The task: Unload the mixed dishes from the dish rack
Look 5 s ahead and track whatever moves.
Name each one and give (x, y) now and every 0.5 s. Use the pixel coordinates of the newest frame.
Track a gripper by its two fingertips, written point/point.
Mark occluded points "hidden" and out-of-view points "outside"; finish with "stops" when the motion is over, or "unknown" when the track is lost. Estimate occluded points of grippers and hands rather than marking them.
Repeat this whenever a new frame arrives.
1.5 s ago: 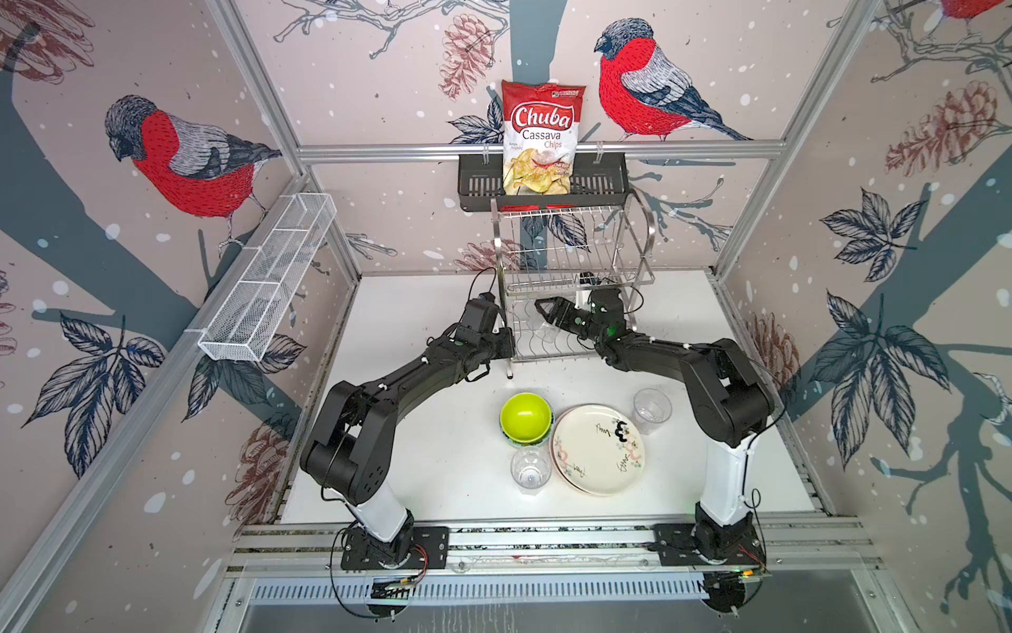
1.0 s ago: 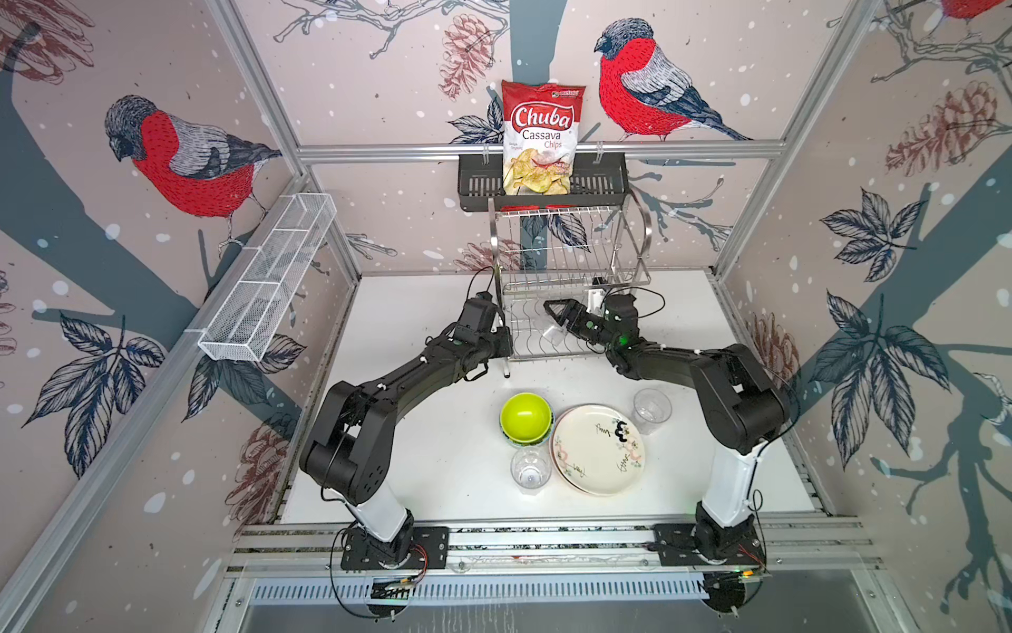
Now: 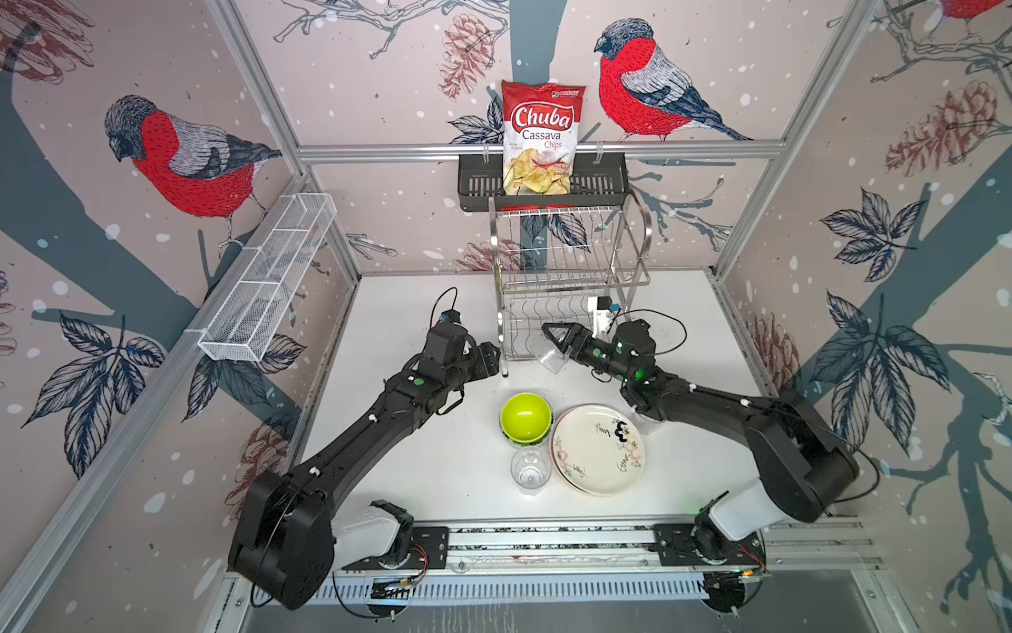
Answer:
clear glass cup: (553, 359) (571, 382) (588, 405) (588, 401) (587, 398) (587, 394) (581, 381) (576, 377) (568, 378) (555, 382) (530, 394)
robot's left gripper: (472, 358)/(499, 351) (502, 376)/(536, 378) (541, 396)/(578, 409) (565, 410)/(601, 427) (573, 401)/(599, 413) (577, 391)/(596, 399) (596, 396)/(599, 397) (592, 393)/(594, 395) (580, 389)/(583, 389) (570, 394)/(572, 395) (534, 398)/(537, 399)
robot's right gripper: (544, 327)/(554, 334) (561, 359)/(572, 367) (582, 368)/(589, 378) (584, 371)/(590, 382) (589, 369)/(591, 382) (589, 367)/(588, 380) (583, 358)/(579, 372) (581, 356)/(575, 370) (573, 363)/(573, 380) (585, 362)/(585, 378) (596, 365)/(596, 382)

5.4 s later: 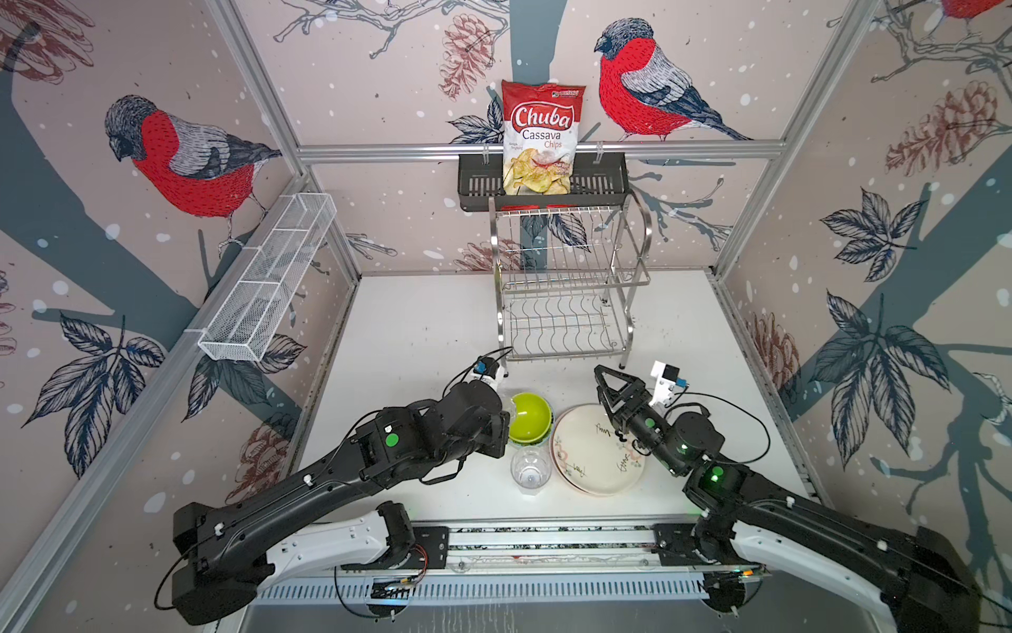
clear glass cup: (501, 411) hidden hidden hidden hidden (484, 455) stops
robot's left gripper: (505, 419)/(508, 420) (486, 443)/(489, 444) (489, 458)/(492, 458) (491, 462)/(494, 463) (497, 461)/(499, 462) (499, 460)/(501, 461) (499, 460)/(508, 463) (499, 457)/(512, 462) (497, 444)/(511, 448) (489, 426)/(512, 431) (448, 388)/(493, 389)
robot's right gripper: (597, 367)/(599, 385) (598, 368)/(600, 386) (600, 370)/(602, 389) (602, 370)/(604, 390) (608, 372)/(609, 392) (616, 373)/(615, 394) (616, 374)/(616, 395) (616, 374)/(616, 396) (616, 374)/(616, 396) (615, 367)/(614, 388) (628, 349)/(640, 367)

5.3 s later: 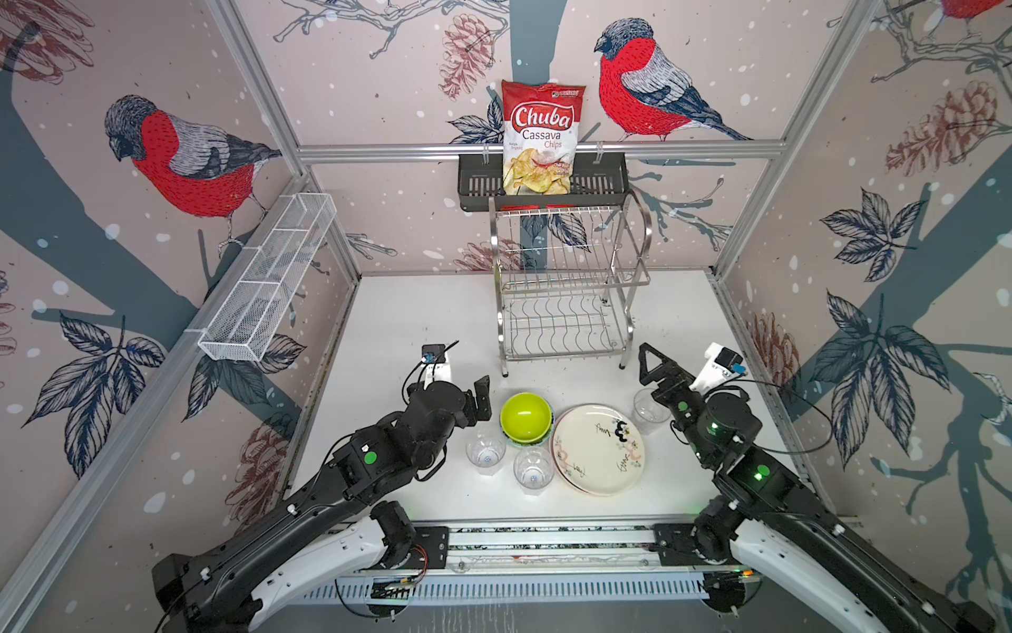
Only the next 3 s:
robot's left gripper: (442, 379)/(487, 378) (426, 375)/(472, 372) (410, 383)/(456, 382) (393, 381)/(438, 375) (388, 382)/(431, 374) (389, 365)/(431, 358) (380, 367)/(420, 359)
robot's right gripper: (643, 345)/(666, 362) (642, 360)/(684, 364) (655, 368)/(700, 374) (671, 367)/(716, 377) (666, 367)/(708, 375) (661, 344)/(702, 352) (676, 360)/(716, 371)

